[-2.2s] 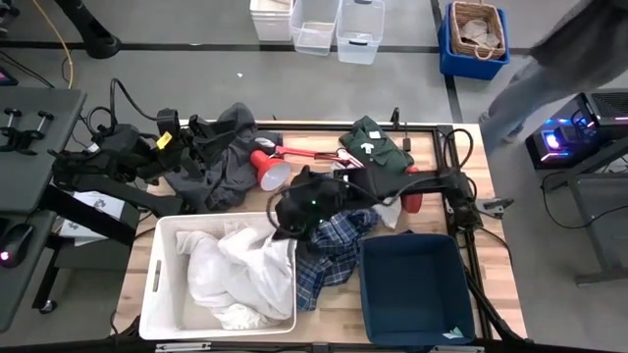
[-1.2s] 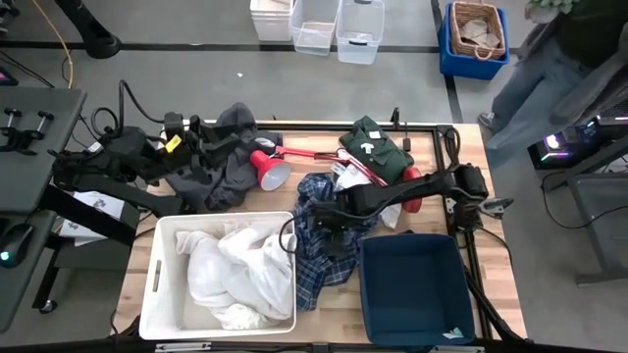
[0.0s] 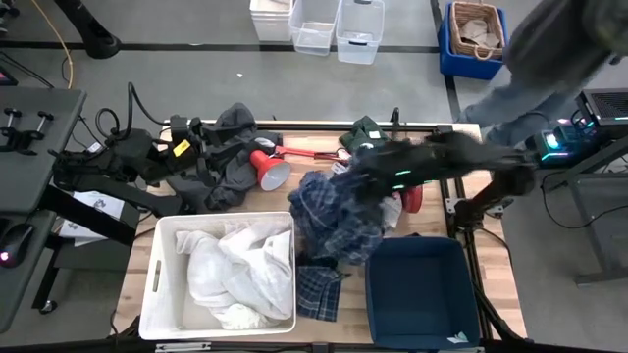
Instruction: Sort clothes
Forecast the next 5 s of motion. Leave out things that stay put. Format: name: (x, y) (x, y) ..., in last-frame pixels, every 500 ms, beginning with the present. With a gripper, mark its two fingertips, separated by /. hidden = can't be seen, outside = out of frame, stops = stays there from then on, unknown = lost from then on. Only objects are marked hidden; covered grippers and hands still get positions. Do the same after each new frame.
blue plaid shirt: (334, 235) (376, 260) (385, 266) (386, 268) stops
robot's left gripper: (241, 130)/(245, 143) (238, 125)/(243, 137) (239, 125)/(244, 137) (239, 126)/(245, 138) (241, 130)/(246, 142) (244, 136)/(247, 148) (244, 137)/(248, 150) (244, 137)/(248, 150) (243, 135)/(247, 147) (244, 137)/(248, 150) (246, 142)/(248, 155)
robot's right gripper: (349, 196)/(349, 196) (435, 258)/(435, 257) (447, 323)/(449, 320) (463, 345)/(468, 332) (405, 241)/(414, 233) (353, 211)/(361, 204) (355, 223)/(361, 213) (362, 228)/(362, 228) (404, 245)/(404, 245) (363, 195)/(371, 184) (359, 208)/(369, 195)

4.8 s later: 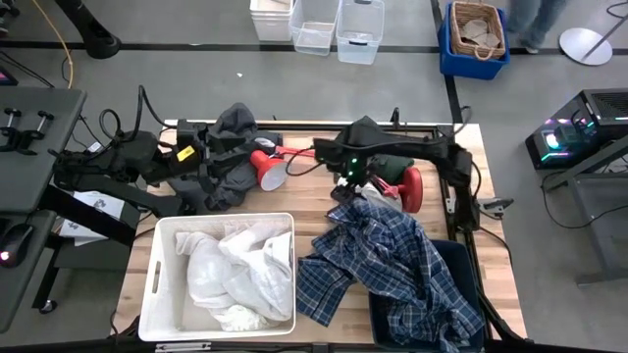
blue plaid shirt: (388, 272) (388, 274) (388, 277) (387, 279) (387, 281) (386, 284) (386, 284) (386, 284) (386, 284) (386, 284) (391, 281)
robot's left gripper: (246, 141)/(248, 154) (247, 143)/(249, 157) (247, 143)/(249, 157) (246, 143)/(249, 156) (248, 142)/(252, 154) (258, 146)/(263, 161) stops
robot's right gripper: (352, 200)/(362, 188) (366, 226)/(376, 214) (369, 243)/(369, 243) (378, 252)/(378, 251) (441, 333)/(441, 333) (429, 331)/(434, 328) (458, 338)/(465, 323) (361, 246)/(367, 233) (337, 243)/(335, 231) (351, 245)/(347, 235) (352, 225)/(352, 225)

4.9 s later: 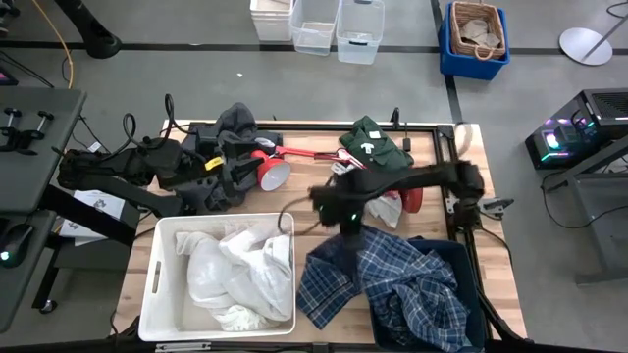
blue plaid shirt: (386, 282) (410, 275) (417, 290) stops
robot's left gripper: (258, 146)/(263, 159) (258, 142)/(263, 157) (256, 135)/(261, 150) (256, 134)/(261, 148) (257, 136)/(262, 150) (258, 139)/(264, 154) (280, 169)/(283, 184) (284, 171)/(287, 186) (284, 174)/(286, 189) (284, 159)/(288, 174) (287, 148)/(293, 162)
robot's right gripper: (349, 235)/(349, 235) (418, 240)/(418, 240) (433, 350)/(433, 350) (418, 320)/(418, 319) (422, 346)/(427, 338) (386, 302)/(391, 292) (358, 257)/(361, 246) (360, 250)/(359, 237) (364, 255)/(364, 243) (359, 238)/(359, 237) (394, 248)/(394, 248)

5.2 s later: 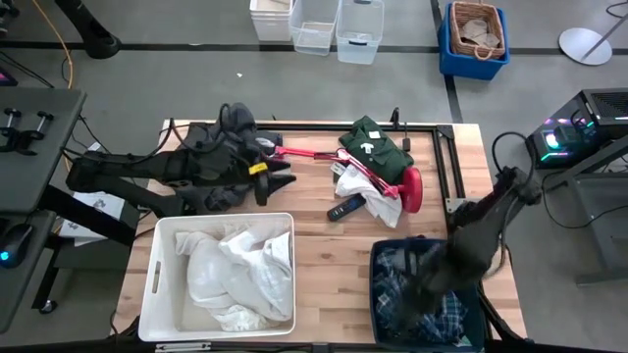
dark gray garment: (220, 165) (220, 165) (220, 165) (220, 165) (217, 164) (228, 147) (267, 116) (320, 174) (399, 225) (413, 246) (409, 261)
robot's left gripper: (290, 166)/(295, 177) (254, 160)/(265, 169) (215, 157)/(231, 164) (218, 160)/(232, 167) (229, 179)/(230, 180) (228, 147)/(229, 147) (245, 104)/(246, 104) (306, 168)/(306, 169) (372, 209)/(371, 211) (412, 258)/(410, 263) (420, 273)/(411, 291)
robot's right gripper: (406, 297)/(406, 297) (390, 297)/(391, 296) (373, 277)/(375, 274) (373, 274)/(375, 271) (372, 276)/(375, 273) (372, 280)/(375, 277) (364, 253)/(367, 249) (401, 149)/(404, 147) (426, 111)/(427, 111) (422, 117)/(422, 117) (422, 117)/(422, 117)

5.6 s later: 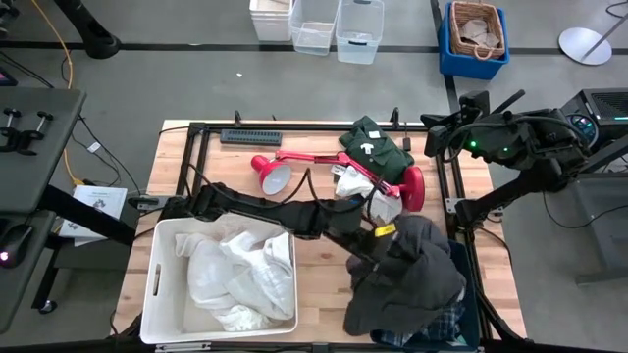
dark gray garment: (404, 279) (402, 282) (400, 284) (397, 284) (395, 284) (413, 291) (419, 293) stops
robot's left gripper: (421, 272)/(408, 295) (417, 257)/(411, 280) (413, 247)/(407, 267) (367, 215)/(358, 236) (310, 161)/(303, 185) (280, 134)/(280, 158) (274, 129)/(275, 153) (270, 129)/(272, 152) (227, 125)/(225, 150) (251, 136)/(252, 154) (255, 130)/(259, 145)
robot's right gripper: (422, 117)/(422, 117) (424, 113)/(424, 113) (413, 199)/(413, 199) (392, 238)/(392, 238) (386, 291)/(386, 291) (430, 315)/(430, 315) (414, 307)/(414, 307) (420, 296)/(420, 296) (376, 197)/(379, 196) (378, 139)/(391, 139) (377, 142)/(390, 142)

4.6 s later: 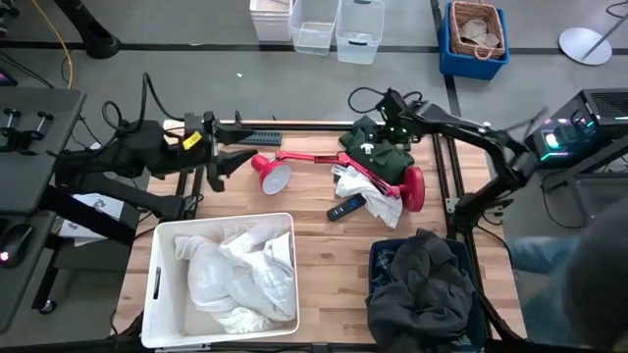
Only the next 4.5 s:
dark green shirt: (376, 150) (376, 150) (376, 151) (377, 151) (377, 149) (410, 127) (419, 158) (425, 204) (446, 202) (440, 183)
robot's left gripper: (253, 133)/(256, 150) (254, 129)/(258, 145) (237, 129)/(238, 145) (237, 139)/(237, 156) (236, 136)/(237, 152) (238, 127)/(242, 141) (252, 125)/(257, 139) (257, 123)/(264, 137) (264, 120)/(273, 132) (266, 120)/(274, 132)
robot's right gripper: (374, 140)/(388, 140) (378, 141)/(391, 141) (378, 152)/(391, 155) (375, 155)/(385, 161) (382, 154)/(383, 154) (431, 66)/(431, 66) (461, 89)/(461, 89) (496, 143)/(496, 143) (510, 147)/(510, 147) (521, 113)/(521, 113)

